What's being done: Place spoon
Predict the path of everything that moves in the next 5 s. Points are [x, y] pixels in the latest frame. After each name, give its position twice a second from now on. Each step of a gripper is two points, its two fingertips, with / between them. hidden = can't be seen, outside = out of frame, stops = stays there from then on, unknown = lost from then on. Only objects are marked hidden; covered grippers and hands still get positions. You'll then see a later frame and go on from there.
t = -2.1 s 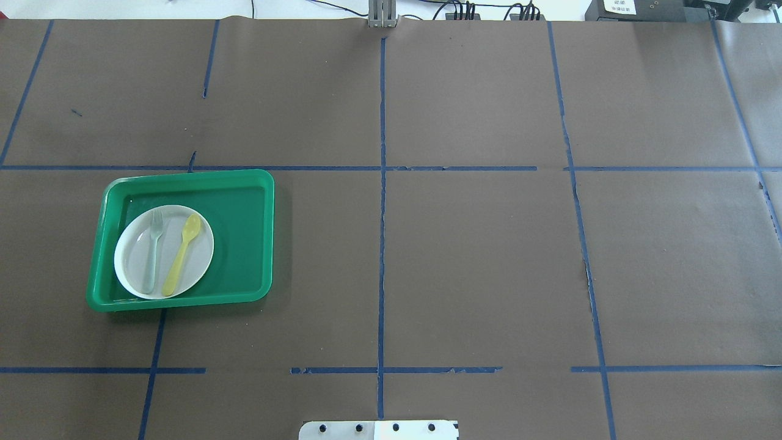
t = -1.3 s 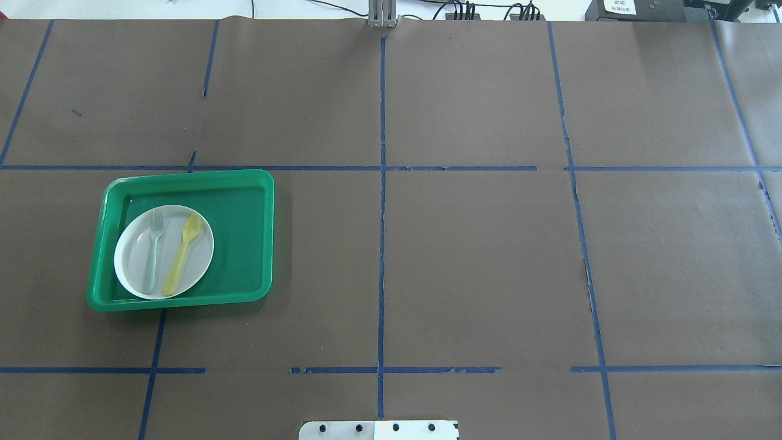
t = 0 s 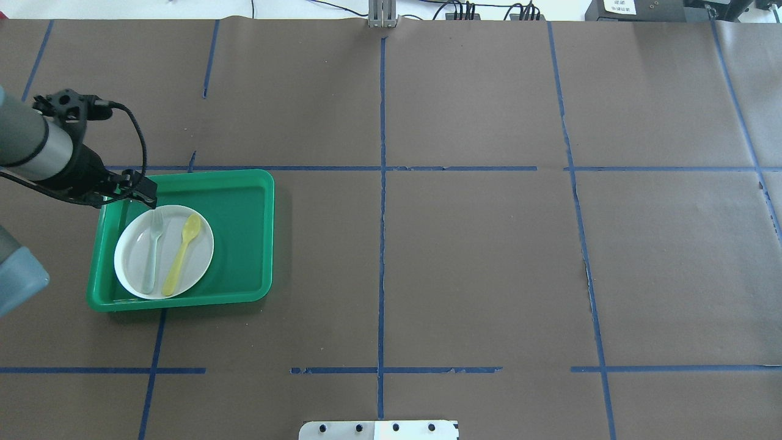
yellow plastic spoon: [182, 252] [182, 252] [182, 252] [182, 252] [182, 252] [176, 250] [170, 248] [160, 237] [167, 213] [212, 219] [239, 232]
robot's left gripper: [100, 201]/[150, 203] [148, 232]/[193, 232] [158, 244]/[195, 244] [162, 248]/[194, 248] [166, 249]/[193, 250] [173, 249]/[189, 250] [175, 249]/[182, 249] [153, 235]/[161, 235] [162, 212]/[170, 212] [219, 216]/[227, 215] [236, 235]/[243, 234]

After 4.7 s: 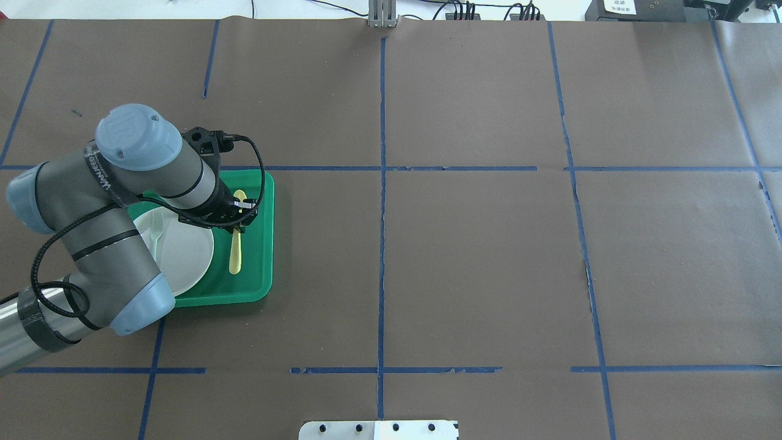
yellow plastic spoon: [237, 229] [240, 234] [244, 240] stops
robot's left gripper: [232, 227]/[240, 227] [236, 239]/[244, 239] [237, 240]/[245, 240] [216, 225]/[261, 223] [174, 171]/[225, 167] [63, 130]/[116, 141] outside outside outside outside outside

